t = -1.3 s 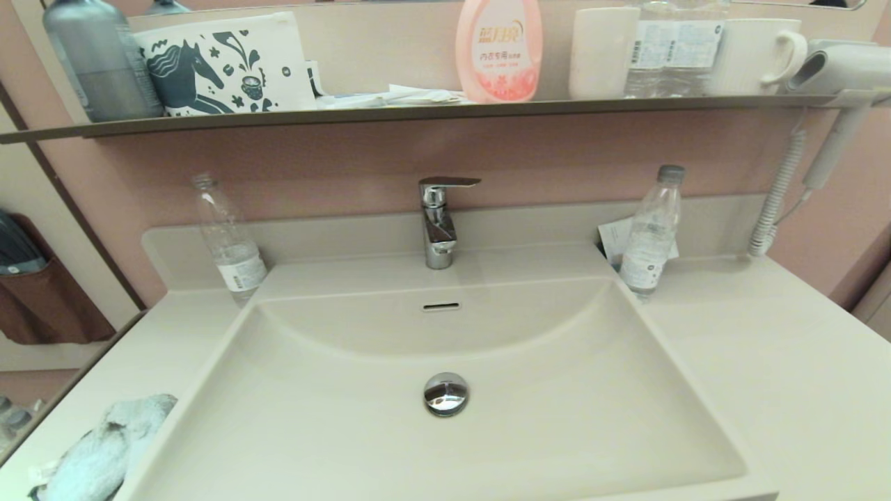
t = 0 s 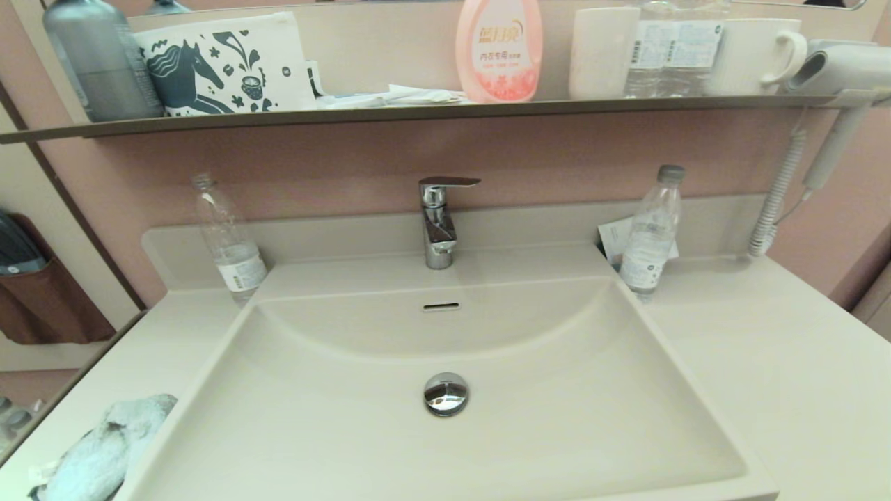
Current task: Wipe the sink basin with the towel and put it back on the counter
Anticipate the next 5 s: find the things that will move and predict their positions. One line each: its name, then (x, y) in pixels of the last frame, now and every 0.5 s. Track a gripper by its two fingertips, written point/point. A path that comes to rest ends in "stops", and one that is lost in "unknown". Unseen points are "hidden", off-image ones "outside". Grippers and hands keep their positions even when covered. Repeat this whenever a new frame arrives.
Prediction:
robot's right gripper: outside outside outside (631, 218)/(632, 218) (533, 203)/(534, 203) (477, 196)/(478, 196) (456, 185)/(457, 185) (449, 160)/(450, 160) (456, 171)/(457, 171) (426, 163)/(428, 163) (435, 141)/(437, 141)

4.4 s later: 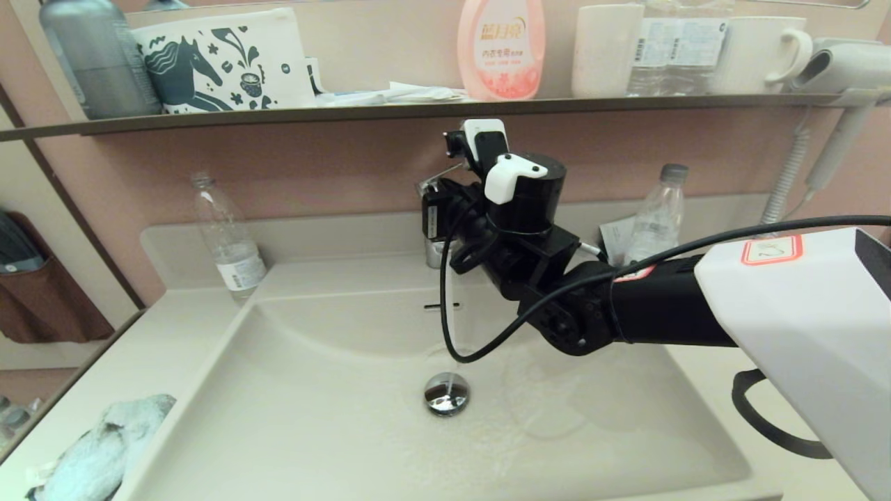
robot's right gripper: (432, 174)/(433, 174) (429, 142)/(430, 142) (456, 141)/(457, 141) (458, 150)/(459, 150) (453, 146)/(454, 146) (448, 154)/(450, 154) (455, 158)/(457, 158) (462, 172)/(463, 172) (470, 199)/(471, 199) (479, 201)/(480, 201) (596, 252)/(597, 251)

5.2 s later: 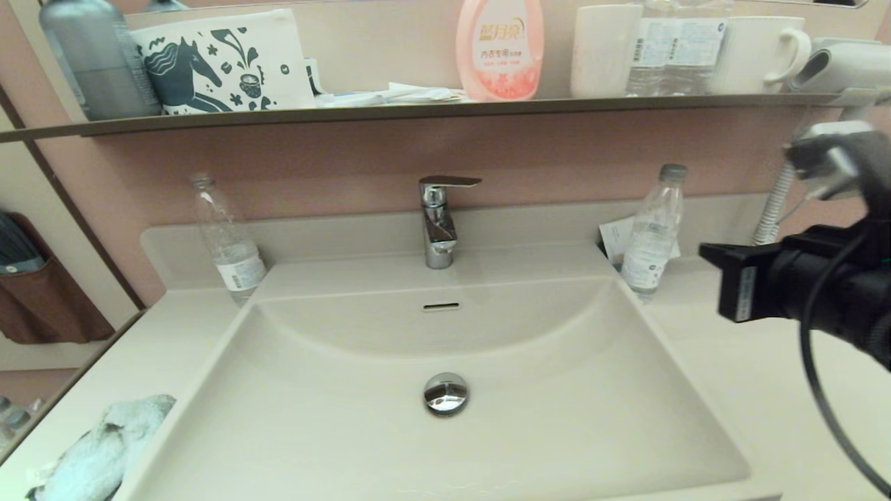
robot's left gripper: outside outside outside outside outside outside outside outside outside (16, 477)/(19, 477) (110, 437)/(112, 437)
robot's right gripper: (687, 242)/(689, 242) outside outside outside outside outside stops

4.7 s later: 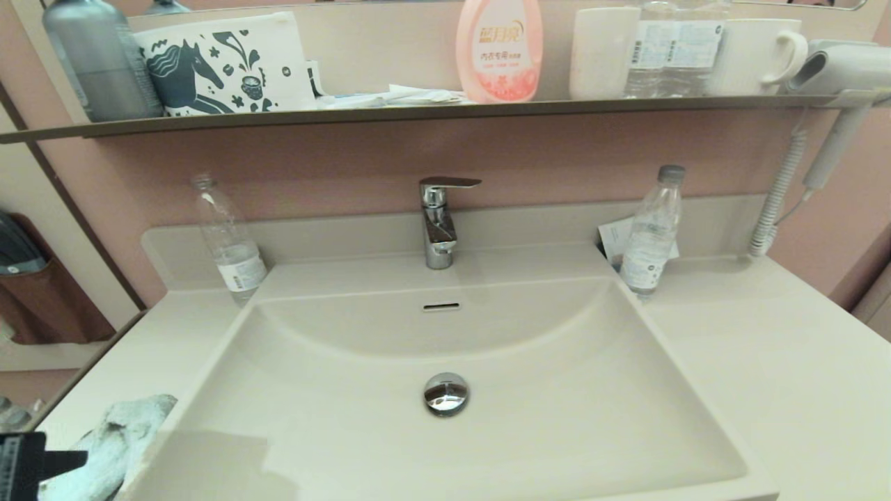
light blue towel: (106, 449) (106, 449) (106, 449) (106, 449) (106, 449) (113, 449) (116, 440) (107, 392) (97, 344) (232, 352) (317, 375)
robot's left gripper: (76, 459)/(78, 459) (88, 427)/(123, 419) (43, 432)/(125, 408) (41, 454)/(134, 420) (68, 466)/(158, 431) (91, 471)/(152, 445) (108, 442)/(113, 439) (53, 396)/(60, 394) (81, 342)/(88, 339) (244, 350)/(250, 349) (316, 369)/(321, 368)

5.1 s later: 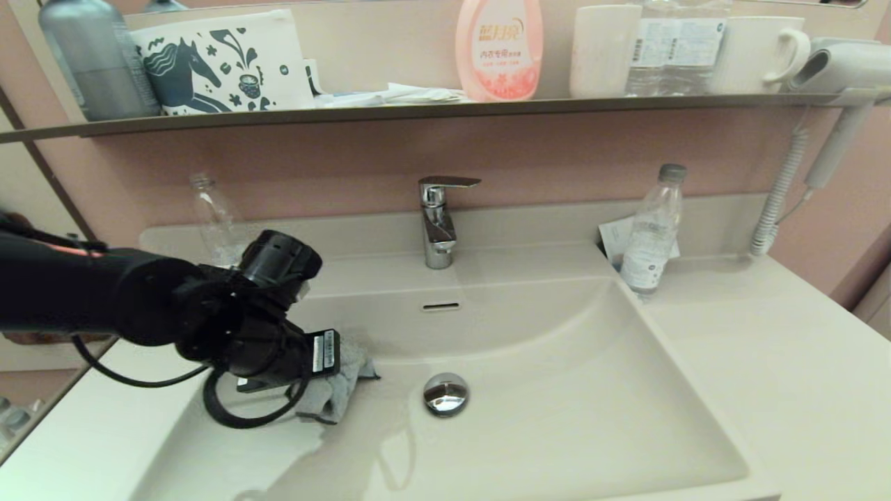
light blue towel: (329, 379) (359, 377) (399, 376) (458, 377) (508, 384) (496, 393) (434, 398) (371, 403) (374, 388) (416, 374) (472, 384)
robot's left gripper: (322, 370)/(326, 370) (352, 378)/(356, 377) (398, 383)/(402, 382) (454, 380)/(458, 380) (507, 380)/(511, 380) (531, 415)/(536, 415) (468, 474)/(473, 474) (355, 429)/(360, 430) (361, 373)/(365, 373) (419, 365)/(423, 365) (484, 367)/(489, 367)

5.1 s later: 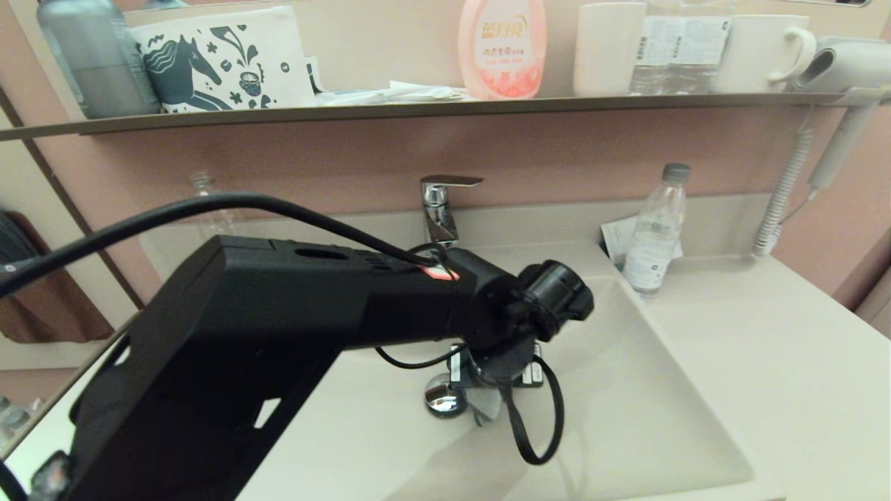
light blue towel: (487, 387) (487, 436) (410, 438) (384, 413) (404, 386) (433, 380) (467, 386) (501, 393) (461, 418) (384, 446) (301, 394)
robot's left gripper: (499, 374)/(504, 374) (503, 420)/(508, 421) (410, 442)/(415, 443) (328, 381)/(332, 381) (388, 362)/(391, 362) (442, 362)/(446, 362) (491, 366)/(495, 366) (516, 362)/(520, 363) (494, 436)/(498, 437) (388, 433)/(393, 434) (292, 379)/(298, 381)

